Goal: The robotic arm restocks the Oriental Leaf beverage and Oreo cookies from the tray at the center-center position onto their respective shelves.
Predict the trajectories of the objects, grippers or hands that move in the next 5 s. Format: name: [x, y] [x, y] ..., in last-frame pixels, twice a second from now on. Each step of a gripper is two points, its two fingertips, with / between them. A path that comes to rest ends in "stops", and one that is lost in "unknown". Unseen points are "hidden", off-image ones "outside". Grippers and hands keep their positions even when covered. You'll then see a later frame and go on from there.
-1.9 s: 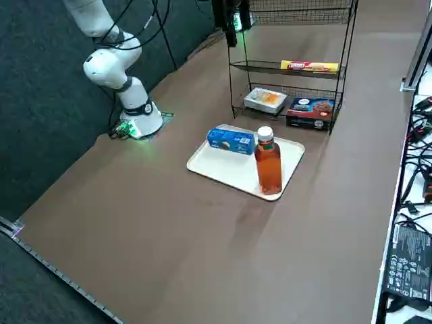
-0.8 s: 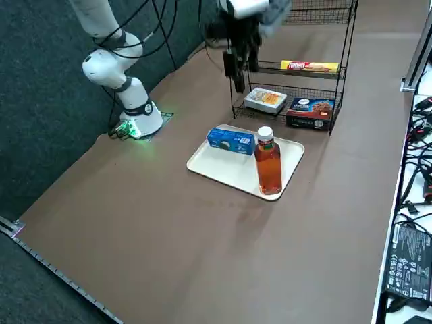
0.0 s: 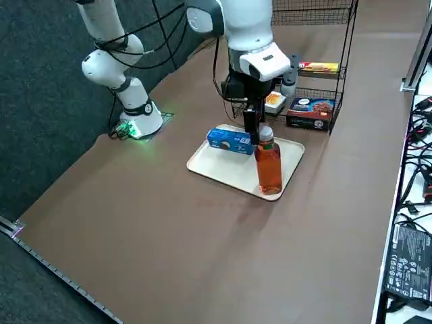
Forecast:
amber tea bottle with white cap: [268, 163] [268, 163] [268, 163] [268, 163] [268, 163] [268, 163] [268, 146] [269, 121] [266, 97] [257, 76] [248, 54]
gripper: [256, 142]/[261, 121] [261, 147]/[263, 126] [263, 149]/[263, 128] [264, 150]/[262, 131] [267, 150]/[262, 133] [267, 149]/[263, 135] [267, 148]/[263, 136] [272, 115]/[271, 101] [256, 85]/[258, 69] [239, 73]/[244, 56] [236, 47]/[243, 28]

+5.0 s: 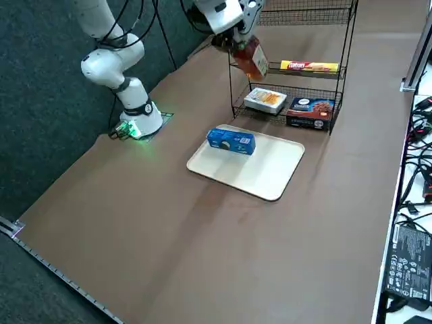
amber tea bottle with white cap: [248, 54] [252, 49] [257, 43] [259, 43] [260, 47] [261, 49] [262, 52] [263, 54] stops
gripper: [236, 47]/[243, 28] [242, 41]/[247, 22] [249, 38]/[253, 19] [251, 40]/[256, 22] [251, 43]/[256, 26] [254, 49]/[259, 33] [255, 52]/[260, 36] [254, 53]/[262, 28] [252, 54]/[261, 27] [239, 66]/[249, 39] [228, 103]/[238, 80]

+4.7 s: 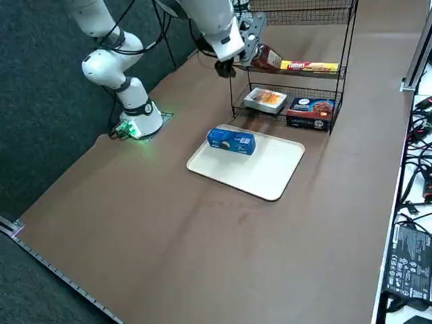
blue Oreo cookie box: [231, 141] [231, 141] [231, 141] [231, 141] [231, 141] [231, 138] [230, 133] [231, 111] [237, 54] [240, 26] hidden
gripper: [234, 75]/[244, 48] [231, 113]/[241, 91] [235, 131]/[244, 111] [232, 142]/[241, 123] [232, 148]/[241, 130] [233, 149]/[241, 132] [232, 149]/[238, 138] [232, 121]/[238, 109] [238, 65]/[246, 51] [247, 16]/outside outside

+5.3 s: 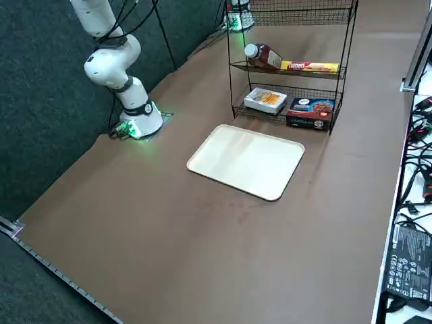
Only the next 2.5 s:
gripper: outside outside [276, 2]/outside [276, 5]/outside [263, 5]/outside [250, 18]/[260, 3]

